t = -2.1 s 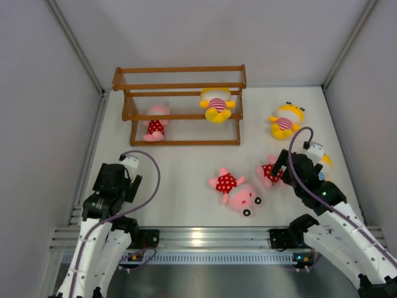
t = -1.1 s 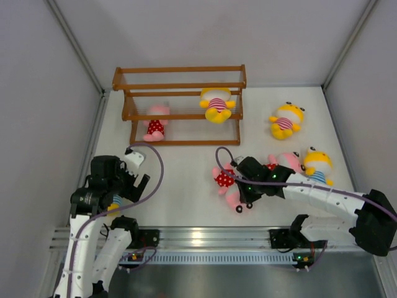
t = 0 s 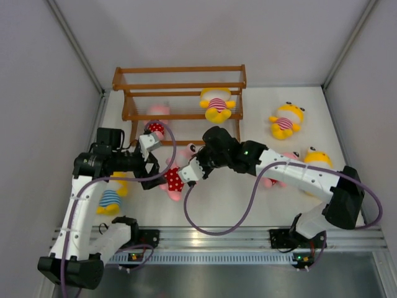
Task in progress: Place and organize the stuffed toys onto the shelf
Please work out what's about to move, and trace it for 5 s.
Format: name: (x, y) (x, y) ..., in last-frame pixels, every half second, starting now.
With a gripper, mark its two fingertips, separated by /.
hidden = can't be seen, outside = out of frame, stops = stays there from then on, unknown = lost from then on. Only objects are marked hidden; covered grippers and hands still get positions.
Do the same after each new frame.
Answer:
pink plush in red polka-dot dress: (180, 169) (174, 167) (172, 157) (170, 147) (170, 144) (182, 159) (187, 134) (195, 122) stops
robot's left gripper: (158, 162)/(167, 180) (163, 164)/(170, 175) (166, 162)/(166, 162) (164, 156)/(165, 156) (164, 155)/(165, 155) (127, 147)/(145, 154) (114, 146)/(133, 154) (114, 146)/(134, 154) (115, 148)/(134, 156) (116, 149)/(135, 157) (117, 153)/(136, 161)
robot's right gripper: (193, 158)/(192, 157) (183, 154)/(182, 152) (192, 158)/(195, 138) (171, 190)/(174, 170) (174, 162)/(174, 161) (195, 174)/(195, 173) (194, 144)/(194, 144) (197, 135)/(198, 134) (197, 144)/(204, 130) (218, 163)/(237, 154) (264, 170)/(279, 181)

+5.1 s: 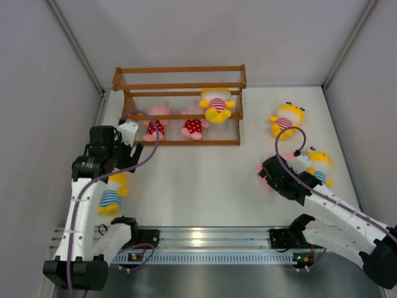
pink plush in red polka-dot dress: (280, 169) (270, 162) (234, 143) (219, 132) (220, 127) (221, 127) (221, 125) (221, 121) stops
yellow plush with pink stripes: (287, 120) (287, 120) (287, 120) (287, 120) (287, 120) (287, 120) (287, 120) (287, 120) (287, 120) (287, 123) (271, 122)
robot's left gripper: (117, 153)/(136, 161) (117, 154)/(136, 162) (116, 153)/(135, 162) (116, 154)/(135, 162) (115, 153)/(134, 162) (115, 154)/(134, 162) (115, 154)/(134, 163) (115, 155)/(134, 164) (119, 163)/(137, 171) stops
robot's right gripper: (264, 171)/(278, 183) (268, 178)/(269, 179) (235, 162)/(236, 162) (227, 146)/(227, 146) (223, 139)/(235, 136) (225, 143)/(238, 143) (229, 139)/(230, 140) (229, 131)/(238, 137) (282, 129)/(292, 141) (286, 132)/(291, 139) (279, 127)/(280, 127)

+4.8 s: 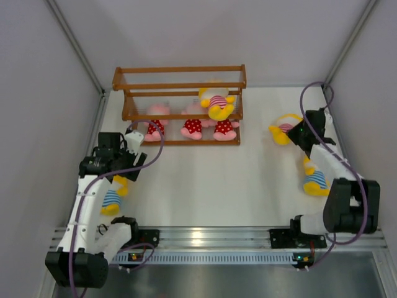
yellow plush with pink stripes: (287, 129) (228, 132) (171, 146) (162, 121) (161, 106) (160, 103) stops
yellow plush with blue stripes: (113, 192) (113, 192) (113, 192) (113, 192) (113, 192) (113, 192) (113, 192) (113, 192) (113, 192) (114, 184) (124, 162)
robot's left gripper: (120, 164)/(137, 173) (116, 159)/(134, 168) (105, 155)/(126, 162) (100, 150)/(123, 156) (101, 150)/(123, 156) (102, 150)/(124, 156) (104, 152)/(126, 159) (105, 166)/(126, 175) (92, 181)/(111, 183) (107, 177)/(107, 177) (103, 145)/(103, 145)
robot's right gripper: (288, 132)/(288, 133) (269, 136)/(270, 137) (188, 151)/(189, 151) (163, 127)/(164, 127) (166, 115)/(166, 115) (160, 110)/(170, 116) (193, 128)/(212, 129) (265, 144)/(283, 150) (261, 147)/(279, 151) (252, 144)/(269, 145) (165, 163)/(170, 141)

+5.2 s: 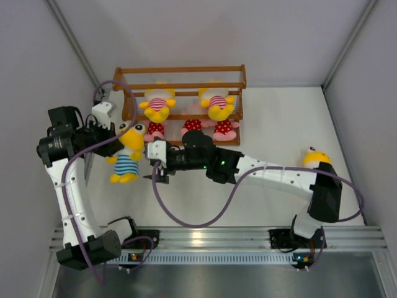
yellow plush with blue stripes: (128, 152) (132, 153) (131, 152) (139, 141) (172, 101) (203, 72) (211, 75) (214, 74) stops
robot's left gripper: (122, 145)/(122, 145) (128, 146)/(128, 146) (127, 147)/(127, 147) (118, 144)/(129, 147) (87, 122)/(116, 131) (96, 132)/(121, 140) (98, 134)/(123, 142) (100, 135)/(124, 142) (104, 136)/(127, 144) (104, 138)/(127, 146) (107, 144)/(129, 152)
robot's right gripper: (143, 176)/(143, 154) (126, 184)/(123, 161) (136, 184)/(131, 165) (134, 167)/(134, 167) (168, 107)/(168, 106) (209, 78)/(210, 77) (221, 78)/(221, 78) (221, 87)/(223, 75) (224, 87)/(229, 69) (229, 83)/(238, 65) (311, 108)/(333, 119)

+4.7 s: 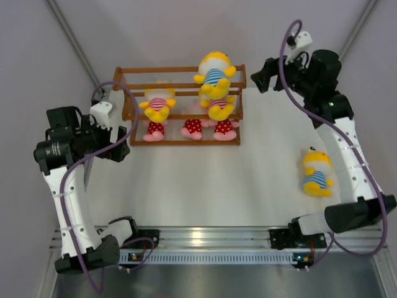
yellow plush with blue stripes: (318, 173) (317, 173) (311, 174) (273, 170) (249, 169) (239, 170) (234, 163) (194, 127) (175, 114) (157, 114) (149, 120)
robot's left gripper: (106, 142)/(129, 150) (114, 150)/(134, 157) (142, 165)/(155, 176) (192, 169)/(194, 191) (236, 183)/(228, 210) (248, 184)/(241, 207) (246, 187)/(246, 187) (222, 137)/(222, 137) (167, 99)/(167, 99) (154, 99)/(154, 99) (149, 102)/(149, 102)
robot's right gripper: (252, 76)/(273, 68) (318, 151)/(336, 165) (315, 161)/(315, 162) (275, 151)/(275, 151) (253, 156)/(253, 156) (242, 159)/(243, 159) (242, 153)/(244, 155) (240, 149)/(255, 156) (232, 108)/(244, 92) (169, 103)/(176, 87) (164, 122)/(162, 103)

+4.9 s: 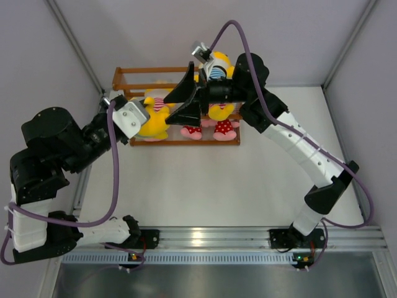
yellow plush with blue stripes: (149, 119) (148, 122) (154, 121) (152, 117) (148, 109) (145, 89) (150, 72) (156, 70) (153, 70) stops
robot's left gripper: (148, 101)/(148, 101) (150, 104)/(150, 104) (152, 106)/(152, 106) (152, 107)/(152, 107) (149, 108)/(150, 109) (108, 93)/(136, 117) (87, 92)/(119, 112) (93, 89)/(124, 109) (93, 89)/(124, 109) (91, 89)/(122, 110) (91, 91)/(121, 111)
robot's right gripper: (164, 122)/(162, 102) (155, 128)/(155, 109) (168, 118)/(173, 96) (154, 124)/(161, 107) (154, 124)/(154, 123) (149, 96)/(149, 94) (157, 87)/(158, 85) (159, 83)/(159, 82) (157, 83)/(158, 82) (151, 88)/(155, 80) (147, 94)/(158, 72)

